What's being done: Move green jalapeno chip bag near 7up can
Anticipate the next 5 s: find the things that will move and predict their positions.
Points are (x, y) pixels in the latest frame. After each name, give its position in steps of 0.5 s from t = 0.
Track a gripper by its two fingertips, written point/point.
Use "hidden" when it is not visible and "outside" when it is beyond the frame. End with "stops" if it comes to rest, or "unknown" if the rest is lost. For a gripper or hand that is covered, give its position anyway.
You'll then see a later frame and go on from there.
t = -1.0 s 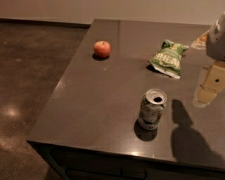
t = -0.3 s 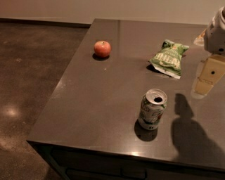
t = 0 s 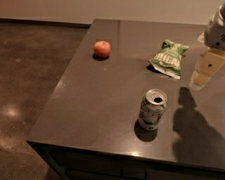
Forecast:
green jalapeno chip bag: (169, 59) (169, 59) (169, 59) (169, 59) (169, 59) (169, 59) (169, 59) (171, 57) (171, 57) (175, 59) (176, 65)
robot gripper: (194, 88)/(199, 39) (186, 75)/(202, 39) (174, 67)/(200, 41) (168, 64)/(193, 43) (165, 63)/(189, 46) (161, 65)/(185, 51) (159, 67)/(184, 55) (165, 67)/(176, 60) (170, 65)/(174, 62) (175, 66)/(178, 63) (179, 70)/(181, 66)

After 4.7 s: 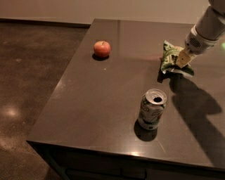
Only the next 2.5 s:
green jalapeno chip bag: (176, 60) (177, 68) (175, 76) (171, 83) (166, 89) (163, 92)
robot gripper: (177, 66)/(180, 63) (179, 71)/(181, 68) (179, 78)/(181, 75) (178, 85)/(179, 82) (176, 91)/(177, 86) (174, 94)/(175, 89)

